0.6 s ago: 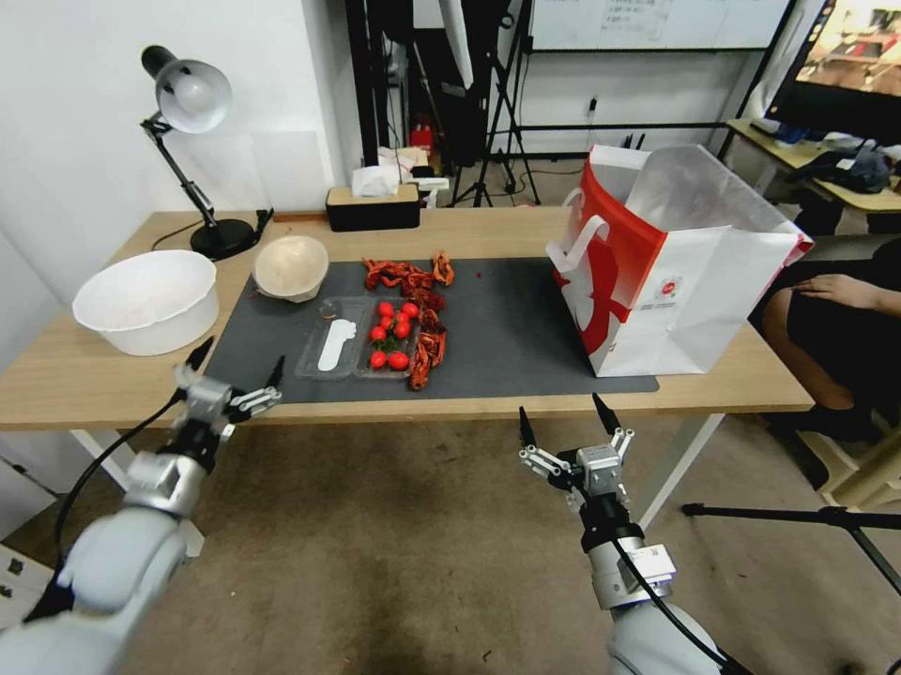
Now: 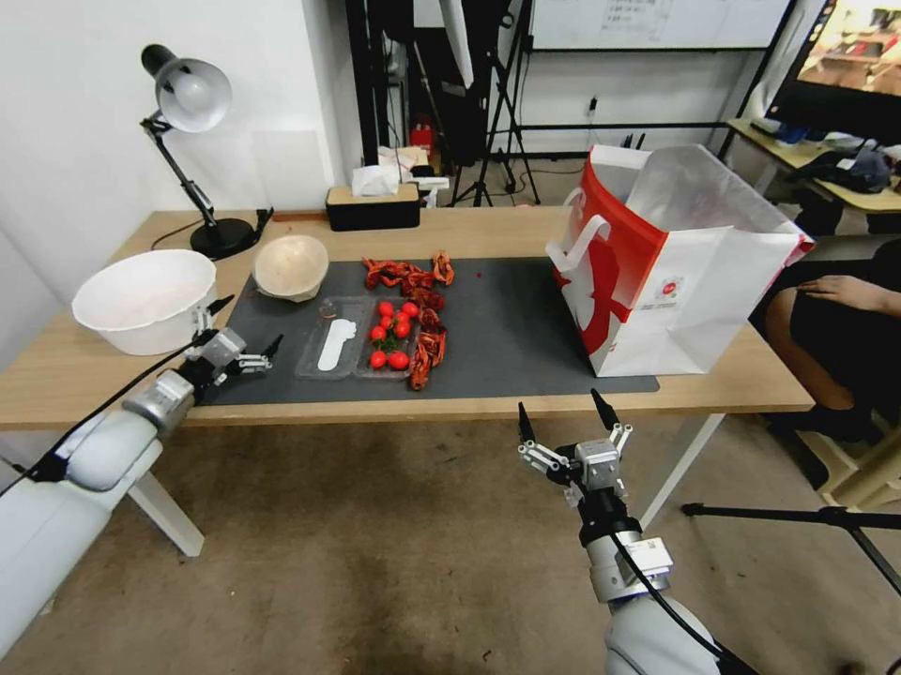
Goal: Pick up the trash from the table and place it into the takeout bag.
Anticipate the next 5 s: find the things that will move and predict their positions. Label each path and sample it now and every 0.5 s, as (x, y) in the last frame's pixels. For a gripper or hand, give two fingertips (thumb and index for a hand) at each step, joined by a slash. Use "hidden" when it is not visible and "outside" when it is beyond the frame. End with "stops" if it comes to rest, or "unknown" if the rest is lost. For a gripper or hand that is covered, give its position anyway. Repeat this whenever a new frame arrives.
beige paper bowl: (290, 269) (290, 269) (290, 269) (290, 269) (287, 267) (301, 249) (433, 161) (592, 107) hidden hidden hidden
human hand: (812, 281)/(795, 288) (822, 280)/(805, 287) (832, 278)/(815, 285) (821, 277)/(802, 284) stops
robot's left gripper: (225, 299)/(283, 331) (235, 295)/(282, 334) (252, 275)/(289, 312) (276, 270)/(303, 304) (292, 278)/(300, 290) (302, 280)/(302, 280) (386, 205)/(386, 206) (588, 122)/(588, 122) (718, 142)/(718, 143) (711, 171)/(715, 182) (655, 51)/(694, 96)
robot's right gripper: (595, 391)/(524, 404) (593, 390)/(522, 403) (598, 390)/(527, 402) (599, 391)/(528, 403) (598, 389)/(528, 400) (598, 388)/(529, 398) (599, 386)/(530, 397) (607, 382)/(536, 393) (610, 382)/(540, 391) stops

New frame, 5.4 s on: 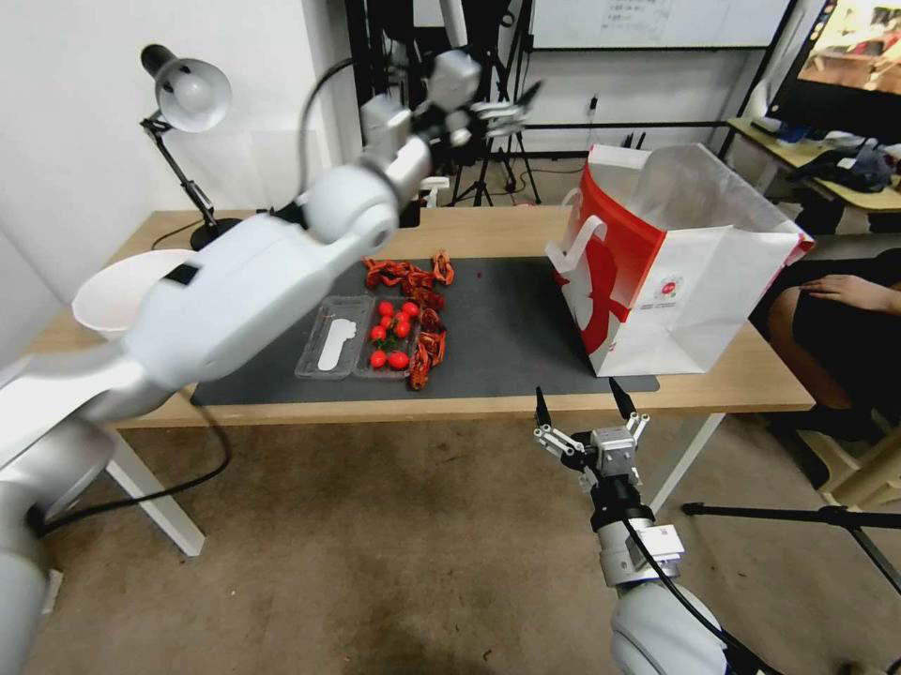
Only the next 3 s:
robot's left gripper: (466, 46)/(530, 83) (369, 94)/(432, 125) (254, 196)/(322, 221) (226, 285)/(295, 301) (209, 356)/(280, 363) (199, 381)/(270, 384) (198, 382)/(267, 390)
robot's right gripper: (611, 379)/(540, 388) (610, 380)/(539, 389) (600, 383)/(530, 394) (598, 386)/(527, 398) (595, 393)/(524, 404) (595, 405)/(525, 414) (596, 409)/(526, 418)

